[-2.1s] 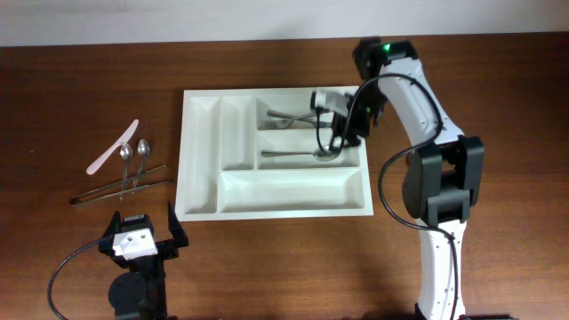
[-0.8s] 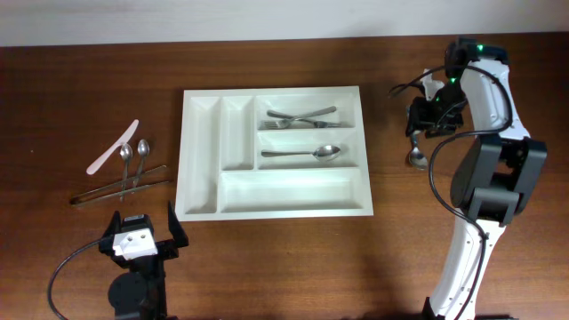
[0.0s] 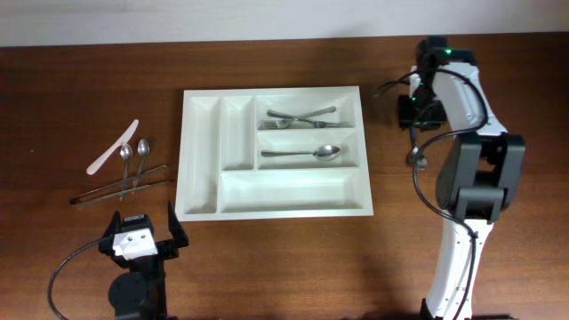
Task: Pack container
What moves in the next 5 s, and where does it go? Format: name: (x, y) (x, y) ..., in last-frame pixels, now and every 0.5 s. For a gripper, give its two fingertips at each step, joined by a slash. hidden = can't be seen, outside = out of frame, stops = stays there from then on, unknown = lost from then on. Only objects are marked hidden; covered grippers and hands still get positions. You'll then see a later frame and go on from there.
large metal spoon: (415, 142) (415, 142) (415, 142) (414, 140) (412, 127) (410, 115) (400, 109) (360, 125) (320, 141) (310, 147) (308, 150)
robot's right gripper: (403, 130)/(419, 130) (412, 139)/(429, 140) (408, 141)/(422, 143) (414, 141)/(414, 141) (414, 144)/(415, 144) (415, 129)/(415, 129) (387, 98)/(387, 98) (319, 118)/(319, 118) (313, 142)/(313, 142) (312, 159)/(311, 134) (299, 119)/(313, 86)

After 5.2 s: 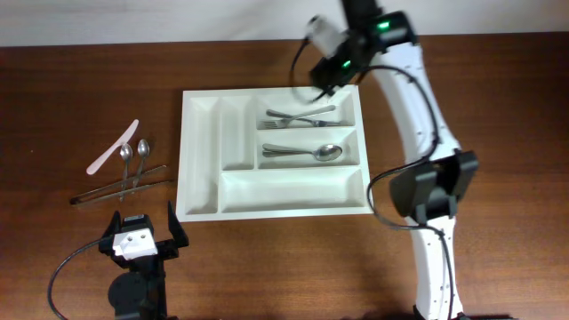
robot's left gripper: (119, 214)/(168, 203) (119, 214)/(168, 203) (119, 214)/(168, 203) (89, 206)/(143, 189) (33, 153)/(97, 131) (103, 95)/(156, 94) (172, 133)/(209, 134) (118, 163)/(149, 128) (89, 208)/(89, 168) (89, 223)/(87, 188) (102, 225)/(106, 193)
robot's right gripper: (321, 79)/(350, 53) (401, 55)/(442, 61) (409, 55)/(451, 63) stops

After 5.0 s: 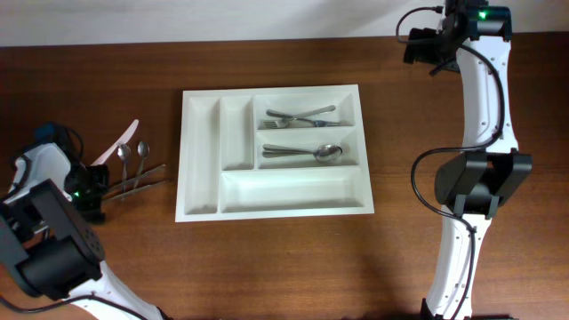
metal tongs: (120, 188) (124, 192) (124, 192) (121, 181) (118, 171) (108, 130) (189, 122) (254, 138) (293, 164) (299, 190) (288, 188)
small metal teaspoon: (124, 166) (123, 166) (122, 162) (124, 153) (127, 144) (130, 142) hidden (131, 141) stops
robot's left gripper: (102, 225)/(106, 193) (103, 211)/(104, 199) (102, 202)/(103, 195) (103, 199)/(104, 193) (94, 176)/(94, 170) (69, 130)/(70, 123) (165, 112)/(167, 105) (228, 133)/(230, 125) (268, 162)/(269, 155) (273, 190)/(274, 184) (270, 196)/(273, 170)

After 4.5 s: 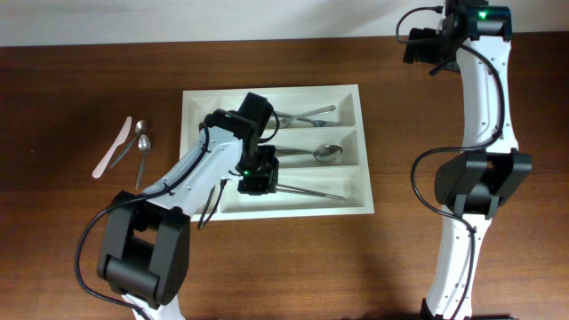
robot's left gripper: (273, 190)/(274, 184) (270, 196)/(273, 170) (276, 127)/(287, 94) (167, 104)/(204, 91) (80, 125)/(125, 123) (64, 147)/(109, 151) (71, 169)/(113, 173) (75, 170)/(116, 175) (90, 186)/(128, 189) (79, 170)/(118, 171) (81, 155)/(119, 155)

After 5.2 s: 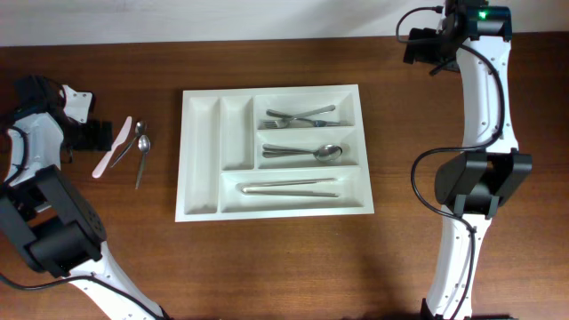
pale pink plastic knife: (113, 148) (113, 148) (113, 148) (113, 147) (112, 147) (112, 147) (104, 147) (108, 140) (130, 102) (198, 107) (221, 119)
robot's left gripper: (73, 141)/(112, 142) (75, 144)/(114, 145) (78, 149)/(116, 149) (78, 152)/(115, 153) (84, 160)/(115, 160) (97, 168)/(111, 168) (100, 167)/(105, 167) (104, 157)/(110, 157) (128, 122)/(133, 123) (193, 125)/(199, 126) (219, 138)/(225, 138)

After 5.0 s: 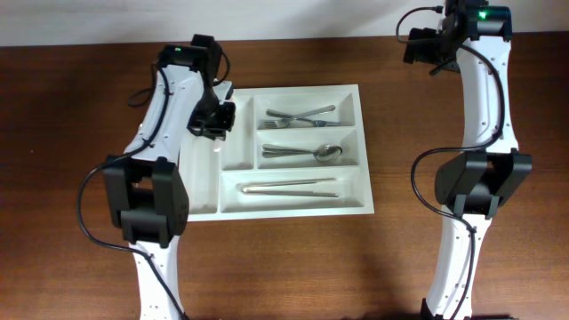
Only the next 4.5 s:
pale pink plastic knife: (221, 119) (233, 127) (236, 139) stops
robot's left gripper: (219, 138)/(225, 138) (228, 146)/(238, 146) (219, 143)/(252, 141) (217, 107)/(251, 107) (155, 93)/(195, 101) (95, 113)/(131, 106) (117, 122)/(152, 119) (114, 135)/(149, 134) (116, 135)/(150, 134) (134, 136)/(160, 136)

